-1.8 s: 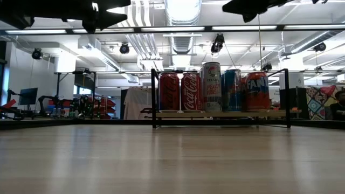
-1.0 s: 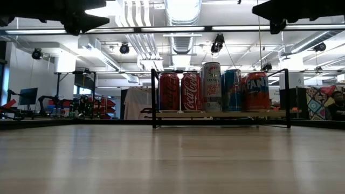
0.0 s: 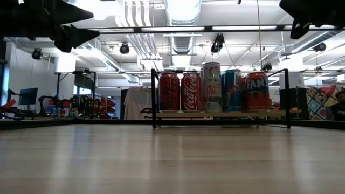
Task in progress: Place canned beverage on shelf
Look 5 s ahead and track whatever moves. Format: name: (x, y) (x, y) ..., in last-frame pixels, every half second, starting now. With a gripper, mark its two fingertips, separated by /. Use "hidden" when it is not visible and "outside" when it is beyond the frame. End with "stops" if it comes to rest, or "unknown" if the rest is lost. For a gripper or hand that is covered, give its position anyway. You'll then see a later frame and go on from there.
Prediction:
robot's left gripper: (99, 32)/(94, 16) (95, 40)/(89, 24) (93, 40)/(87, 24) (103, 31)/(102, 16) (108, 32)/(109, 18) stops
robot's right gripper: (272, 11)/(272, 11) (273, 12)/(273, 12) (271, 13)/(271, 14) (250, 43)/(250, 43) (237, 53)/(237, 53) (237, 65)/(237, 65) (238, 68)/(238, 68) (239, 71)/(239, 71) (238, 66)/(238, 66) (227, 63)/(227, 63) (231, 65)/(231, 65)

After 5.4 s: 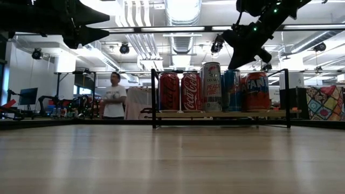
robot's left gripper: (109, 33)/(109, 20) (109, 33)/(109, 20) (109, 33)/(109, 20) (109, 33)/(109, 20) (109, 33)/(109, 20) (109, 32)/(109, 18) (109, 32)/(105, 18) (102, 33)/(97, 19) (100, 41)/(94, 26) (95, 38)/(86, 22) (91, 50)/(82, 37)
robot's right gripper: (230, 69)/(230, 69) (234, 68)/(234, 68) (230, 67)/(230, 67) (230, 68)/(230, 68) (230, 66)/(230, 66) (227, 54)/(227, 54) (232, 25)/(232, 25) (249, 28)/(249, 28) (264, 35)/(264, 35) (269, 44)/(269, 44) (270, 55)/(270, 55)

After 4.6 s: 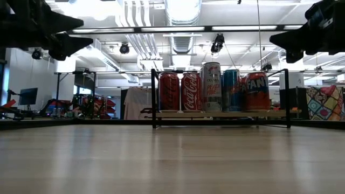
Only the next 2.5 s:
robot's left gripper: (93, 40)/(84, 24) (91, 49)/(82, 36) (90, 64)/(91, 54) (91, 67)/(92, 61) (91, 69)/(92, 64) (91, 69)/(92, 65)
robot's right gripper: (269, 44)/(269, 44) (270, 57)/(270, 57) (269, 65)/(269, 65) stops

